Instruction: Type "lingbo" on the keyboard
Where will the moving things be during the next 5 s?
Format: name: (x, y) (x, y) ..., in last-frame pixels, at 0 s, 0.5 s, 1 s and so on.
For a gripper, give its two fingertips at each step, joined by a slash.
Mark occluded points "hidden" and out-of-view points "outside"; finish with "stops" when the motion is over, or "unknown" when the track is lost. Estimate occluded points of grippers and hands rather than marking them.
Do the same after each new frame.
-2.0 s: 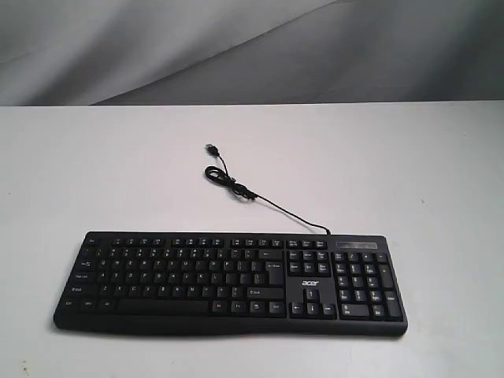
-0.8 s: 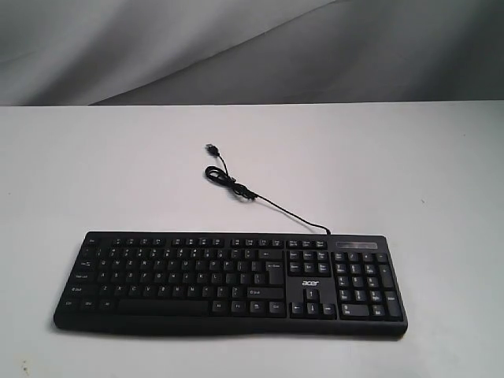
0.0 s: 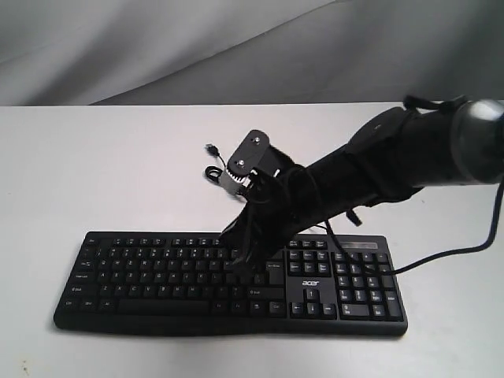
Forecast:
robot's right gripper: (224, 237)/(224, 237) (210, 252)/(210, 252) (205, 269)/(205, 269) (209, 271)/(209, 271) (211, 275)/(211, 275) (189, 248)/(189, 248) (194, 259)/(194, 259) (170, 277)/(170, 277) (171, 286)/(171, 286) (142, 255)/(142, 255) (147, 272)/(147, 272)

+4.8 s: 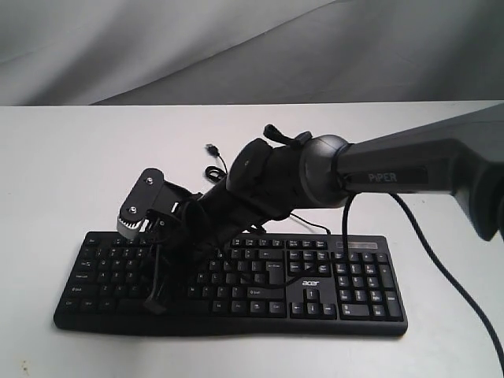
robot's right gripper: (144, 270)/(144, 270) (151, 276)/(151, 276) (149, 268)/(149, 268) (152, 283)/(152, 283) (154, 289)/(154, 289) (177, 245)/(177, 245) (199, 255)/(199, 255) (207, 255)/(207, 255) (205, 259)/(205, 259) (209, 150)/(209, 150) (226, 74)/(226, 74)

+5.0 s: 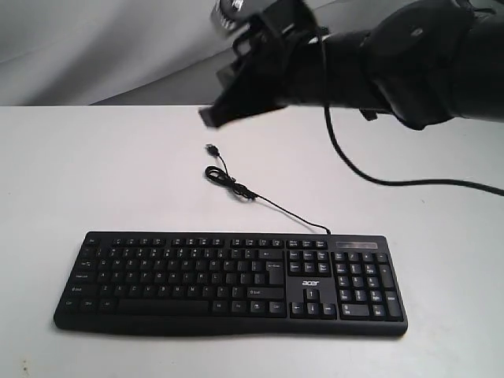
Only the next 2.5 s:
robot's right gripper: (226, 74)/(226, 74) outside outside outside outside outside

